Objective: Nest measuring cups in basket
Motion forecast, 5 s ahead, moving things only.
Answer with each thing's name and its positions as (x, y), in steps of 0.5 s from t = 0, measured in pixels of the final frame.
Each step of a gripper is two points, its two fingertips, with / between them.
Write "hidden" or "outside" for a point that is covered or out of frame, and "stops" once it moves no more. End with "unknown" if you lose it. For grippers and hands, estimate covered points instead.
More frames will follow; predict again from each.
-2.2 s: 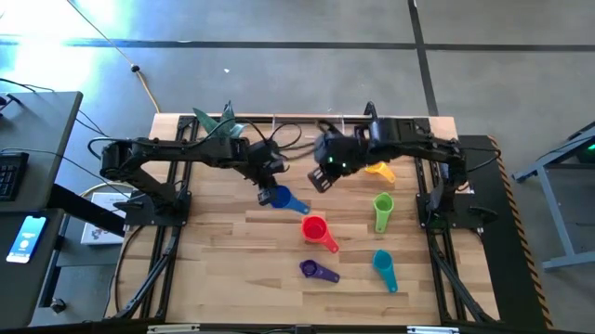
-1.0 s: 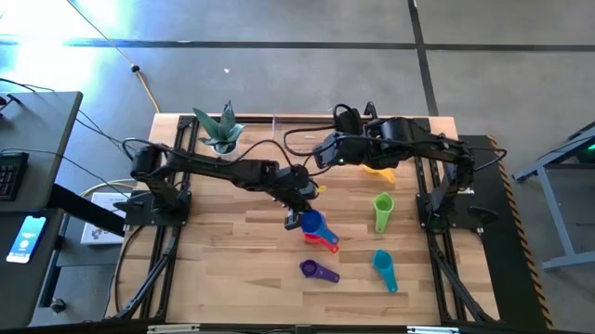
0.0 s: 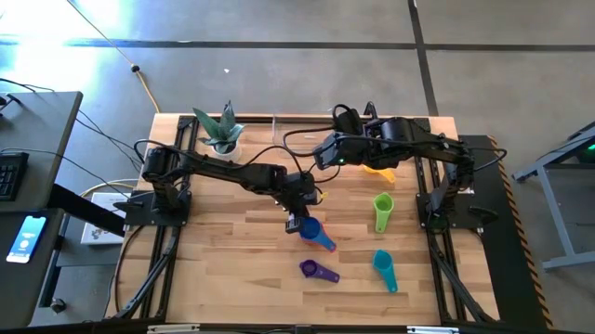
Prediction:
robot's left gripper: (309, 216)/(309, 217) (308, 210)/(308, 213) (299, 189)/(299, 191) (292, 158)/(293, 160) (283, 140)/(284, 142) (279, 132)/(281, 134) stops
robot's right gripper: (332, 139)/(338, 136) (332, 140)/(337, 137) (350, 118)/(356, 115) (376, 117)/(382, 115) (370, 149)/(375, 146) (367, 169)/(371, 162) (369, 176)/(371, 168) (373, 175)/(375, 167) (366, 172)/(369, 165) (368, 170)/(369, 167) (366, 164)/(366, 164)

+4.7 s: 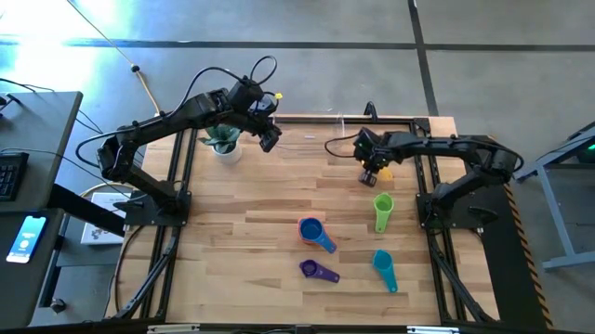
yellow measuring cup: (376, 163) (368, 167) (354, 187) (338, 208) (322, 223) (319, 233) stops
robot's left gripper: (279, 131)/(281, 133) (273, 140)/(275, 141) (261, 154)/(262, 156) (258, 162)/(259, 164) (257, 164)/(258, 166) stops
robot's right gripper: (367, 166)/(367, 165) (360, 167)/(360, 166) (342, 187)/(342, 187) (321, 209)/(321, 209) (311, 224)/(311, 224) (310, 236)/(310, 236) (310, 236)/(310, 234) (309, 237)/(310, 233) (325, 224)/(327, 220) (350, 218)/(353, 214) (374, 204)/(377, 202)

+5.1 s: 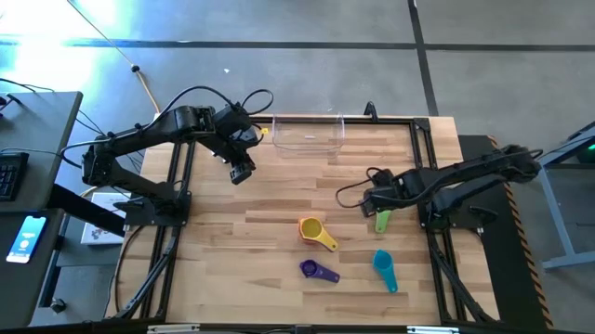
green measuring cup: (383, 211) (383, 211) (383, 211) (385, 210) (385, 209) (370, 205) (350, 203) (335, 214) (320, 225) stops
robot's right gripper: (376, 202)/(380, 201) (375, 204)/(379, 202) (373, 204)/(379, 201) (375, 206)/(380, 204) (377, 207)/(378, 207) (357, 199)/(357, 199) (334, 199)/(334, 199) (320, 221)/(320, 221) (308, 233)/(308, 233) stops

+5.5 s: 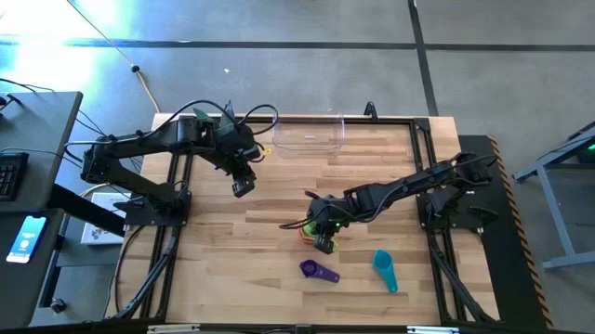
robot's right gripper: (312, 233)/(312, 233) (312, 234)/(313, 231) (318, 253)/(319, 250) (314, 260)/(315, 258) (316, 255)/(318, 252) (320, 252)/(321, 250) (321, 250)/(323, 248) (324, 240)/(326, 237) (349, 247)/(352, 245) (370, 260)/(373, 258) (376, 265)/(380, 262)

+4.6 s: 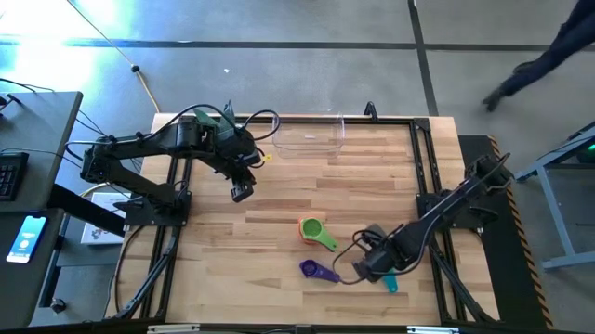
teal measuring cup: (385, 269) (385, 269) (385, 269) (385, 269) (384, 269) (370, 252) (339, 228) (327, 225) (320, 228) (318, 230) (318, 232)
robot's right gripper: (372, 261)/(375, 260) (377, 266)/(381, 263) (376, 269)/(380, 265) (376, 269)/(380, 265) (376, 264)/(376, 264) (366, 250)/(366, 250) (334, 224)/(334, 224) (306, 210)/(306, 210) (306, 225)/(306, 225) (311, 232)/(311, 232) (312, 236)/(312, 236)

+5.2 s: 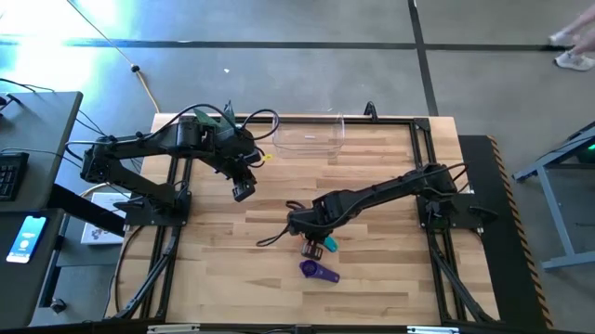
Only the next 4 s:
robot's left gripper: (255, 180)/(256, 182) (255, 180)/(256, 182) (255, 185)/(256, 188) (246, 206)/(246, 209) (236, 225)/(236, 228) (233, 230)/(233, 234) stops
robot's right gripper: (312, 236)/(312, 235) (312, 237)/(313, 235) (318, 250)/(319, 248) (308, 274)/(310, 270) (305, 288)/(306, 281) (305, 284)/(305, 277) (311, 280)/(310, 273) stops

